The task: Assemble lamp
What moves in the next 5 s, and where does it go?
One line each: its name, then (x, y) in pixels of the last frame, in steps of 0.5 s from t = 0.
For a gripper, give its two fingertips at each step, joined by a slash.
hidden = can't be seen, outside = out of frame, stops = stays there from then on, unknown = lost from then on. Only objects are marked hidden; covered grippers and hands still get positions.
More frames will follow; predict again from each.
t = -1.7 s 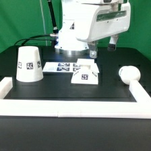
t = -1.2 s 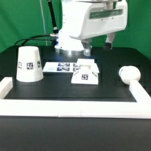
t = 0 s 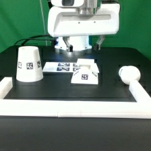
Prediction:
white lamp base: (85, 73) (85, 73) (85, 73) (85, 73) (85, 73) (86, 73) (86, 74) (94, 81) (107, 88) (118, 93) (122, 95)
gripper: (72, 51)/(94, 50) (72, 55)/(94, 53) (71, 56)/(94, 55) (74, 60)/(96, 60) (75, 64)/(97, 63) (78, 64)/(94, 64) (78, 64)/(94, 64) (84, 71)/(103, 70) (97, 78)/(117, 77) (111, 83)/(132, 81) (113, 85)/(135, 84)

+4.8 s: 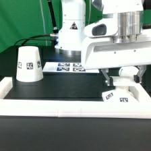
gripper: (113, 85)/(134, 83) (111, 86)/(138, 83) (110, 86)/(138, 83) (110, 66)/(137, 64) (114, 65)/(140, 63) (119, 68)/(143, 66) (117, 71)/(141, 69) (119, 66)/(142, 64) (116, 67)/(140, 66) (121, 70)/(144, 69) (123, 74)/(146, 73)

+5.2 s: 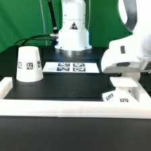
white lamp bulb: (130, 75) (130, 75) (129, 75) (128, 73) (128, 58) (130, 53) (129, 49) (129, 46) (129, 45) (128, 46) (126, 57)
gripper: (122, 75)/(144, 74) (119, 77)/(142, 77) (117, 78)/(138, 77) (119, 78)/(137, 77) (119, 64)/(139, 63) (118, 53)/(139, 52) (115, 53)/(137, 51) (117, 48)/(141, 46) (116, 41)/(142, 38) (116, 49)/(142, 46) (113, 55)/(138, 53)

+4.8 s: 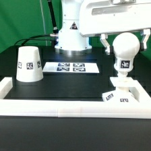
white lamp bulb: (126, 55) (126, 60) (126, 62) (126, 62) (126, 62) (126, 62) (126, 62) (127, 63) stops
gripper: (114, 54)/(139, 51) (114, 59)/(139, 57) (115, 60)/(140, 58) (114, 60)/(139, 58) (112, 60)/(142, 57) (111, 48)/(142, 46) (111, 50)/(141, 48) (109, 60)/(137, 57) (115, 59)/(145, 55) (117, 59)/(142, 56) (116, 58)/(142, 56)

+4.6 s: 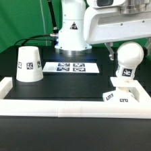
gripper: (117, 59)/(142, 56) (116, 58)/(142, 57) (116, 57)/(141, 58) (118, 56)/(139, 58) (126, 55)/(141, 58) (125, 55)/(144, 58) (120, 56)/(147, 57) (115, 59)/(146, 58) (114, 59)/(143, 57) (115, 60)/(138, 56) (117, 60)/(136, 56)

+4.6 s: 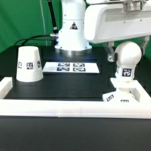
white lamp bulb: (127, 63) (126, 63) (125, 63) (124, 63) (127, 62) (129, 62) (128, 64) stops
gripper: (115, 60)/(138, 56) (117, 60)/(136, 56) (113, 58)/(138, 57) (112, 58)/(137, 58) (117, 55)/(138, 57) (126, 55)/(139, 58) (124, 56)/(145, 59) (117, 58)/(146, 58) (114, 59)/(145, 57) (118, 58)/(144, 55) (122, 58)/(141, 56)

